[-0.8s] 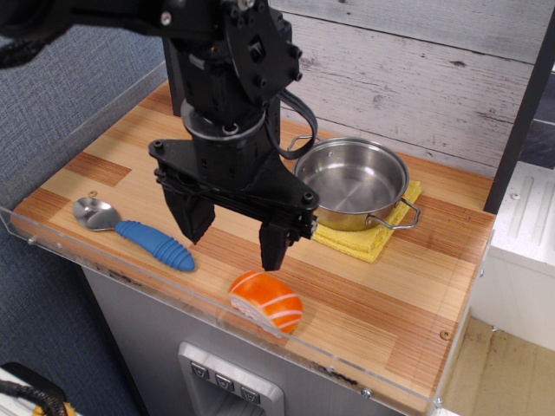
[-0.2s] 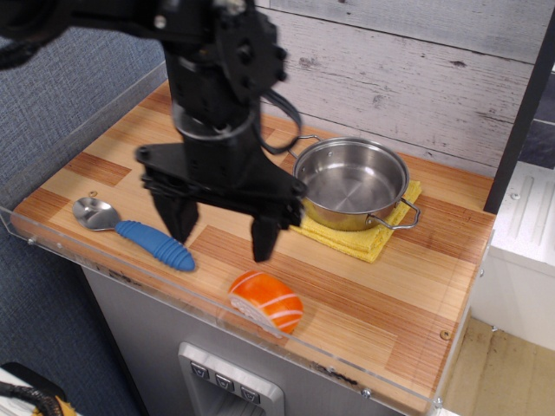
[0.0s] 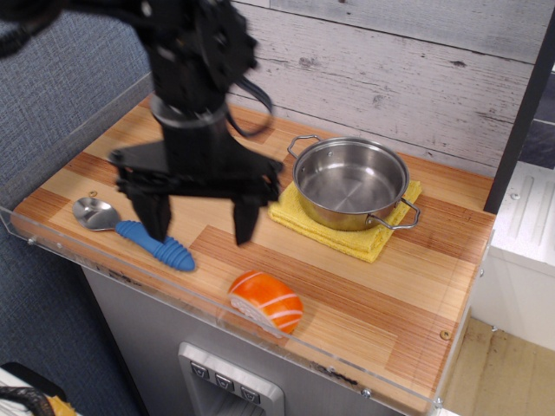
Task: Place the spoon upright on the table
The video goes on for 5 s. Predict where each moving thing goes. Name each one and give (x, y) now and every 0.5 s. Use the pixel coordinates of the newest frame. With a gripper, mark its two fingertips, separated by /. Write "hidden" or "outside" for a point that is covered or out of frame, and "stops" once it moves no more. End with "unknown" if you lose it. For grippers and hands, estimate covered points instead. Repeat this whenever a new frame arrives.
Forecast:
blue-handled metal spoon: (134, 233) (134, 233) (134, 233) (137, 231) (140, 229) (143, 219) (147, 198) (145, 174) (146, 165) (143, 164) (136, 167)
black robot gripper: (159, 241)/(243, 244) (131, 237)/(199, 211) (130, 251)/(182, 209) (137, 252)/(178, 218) (145, 253)/(174, 227) (147, 246)/(173, 223) (147, 225)/(174, 205) (129, 197)/(165, 191) (122, 178)/(150, 186) (116, 174)/(140, 186) (108, 177)/(132, 190)

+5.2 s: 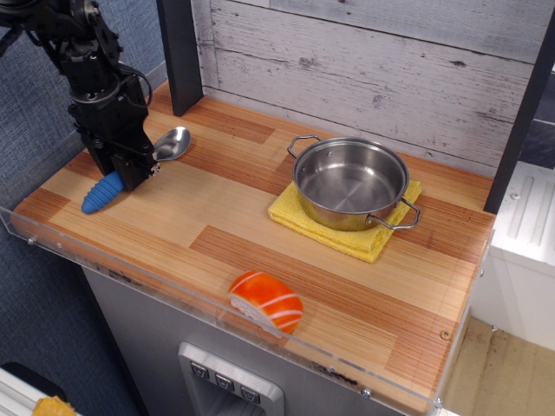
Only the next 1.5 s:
black robot gripper: (108, 177)/(132, 190) (86, 174)/(125, 193) (69, 140)/(115, 164) (85, 136)/(137, 165)

